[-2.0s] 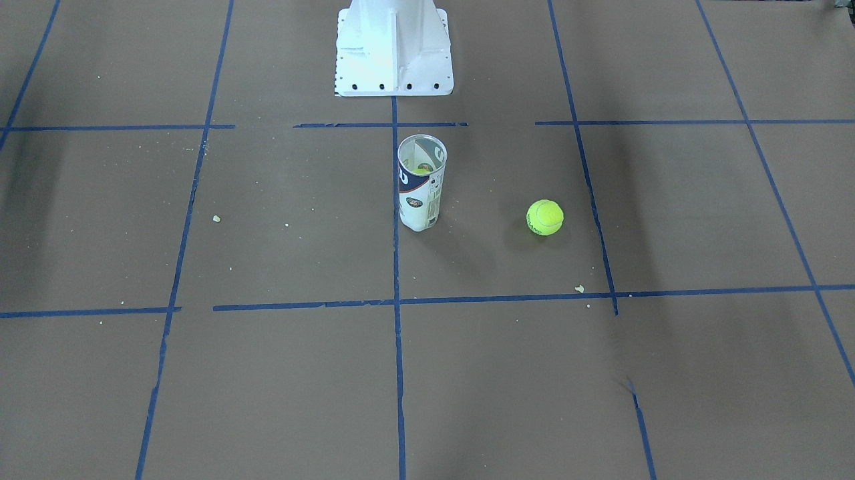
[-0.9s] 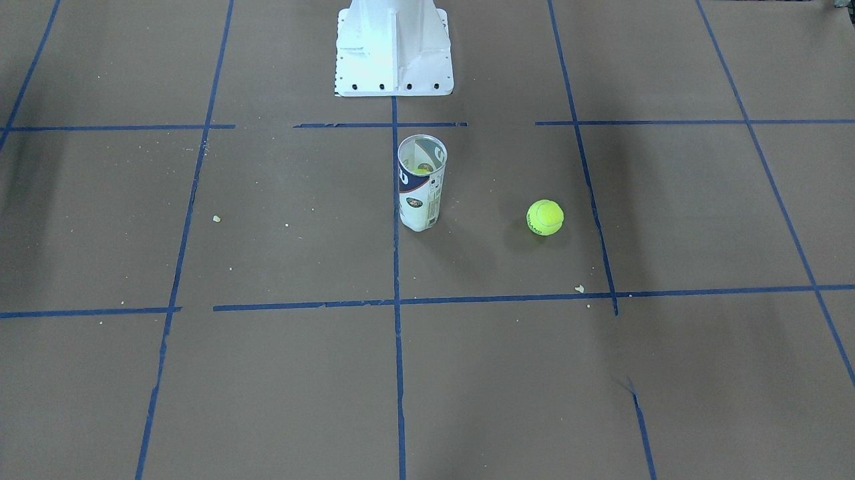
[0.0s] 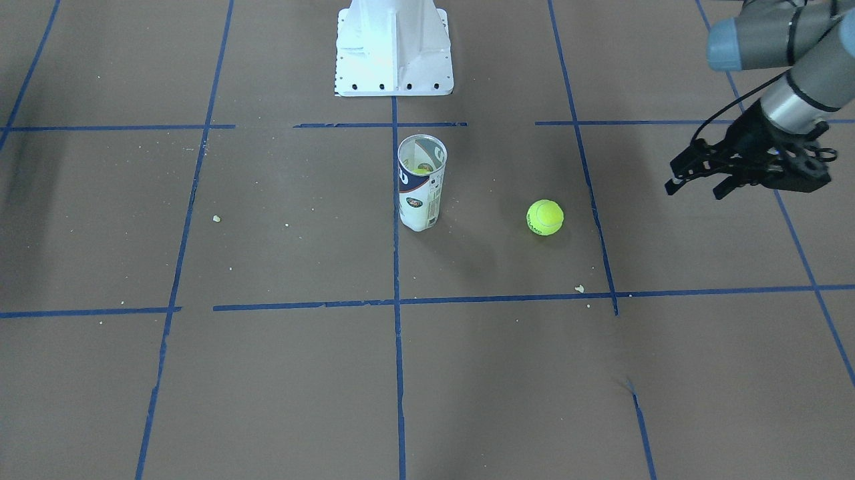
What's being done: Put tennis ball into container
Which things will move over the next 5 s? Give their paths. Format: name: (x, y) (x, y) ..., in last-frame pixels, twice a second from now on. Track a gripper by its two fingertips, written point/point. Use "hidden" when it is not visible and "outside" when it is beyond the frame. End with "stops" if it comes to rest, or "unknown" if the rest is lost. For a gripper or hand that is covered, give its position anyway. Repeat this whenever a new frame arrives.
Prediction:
yellow-green tennis ball: (545, 217) (545, 217) (545, 217) (545, 217) (545, 217) (545, 217) (542, 213) (515, 188) (475, 164) (435, 139) (429, 141)
robot's left gripper: (713, 200)/(669, 196) (616, 205)/(573, 208) (579, 217)/(534, 223) (564, 216)/(521, 222) (561, 223)/(519, 228) (557, 226)/(518, 230) (547, 222)/(518, 224) (537, 183)/(503, 188) (477, 145)/(443, 156) (437, 144)/(401, 156) (438, 149)/(403, 161)

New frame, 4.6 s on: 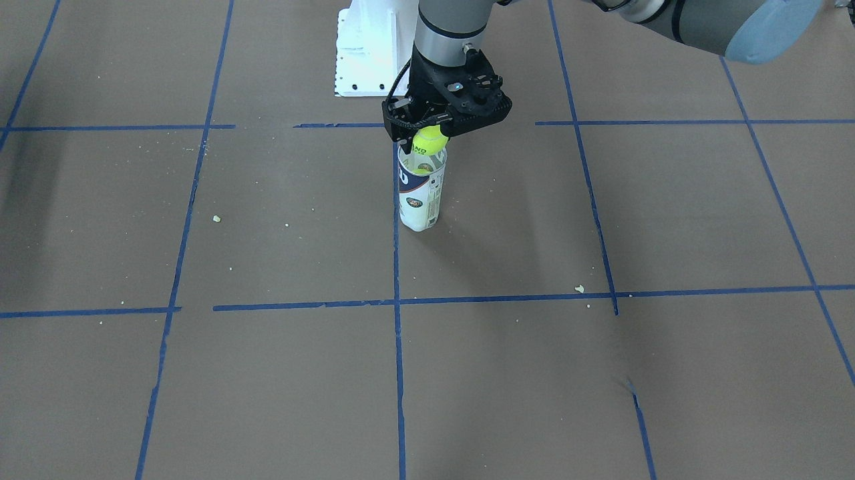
yellow-green tennis ball: (429, 136) (430, 142) (430, 148) (427, 154) (424, 160) stops
robot's left gripper: (436, 145)/(400, 157) (438, 149)/(403, 162) (439, 153)/(404, 166) (440, 153)/(402, 166) (443, 149)/(398, 165) (521, 181)/(472, 190) (712, 230)/(660, 229) outside/(821, 218) outside outside outside

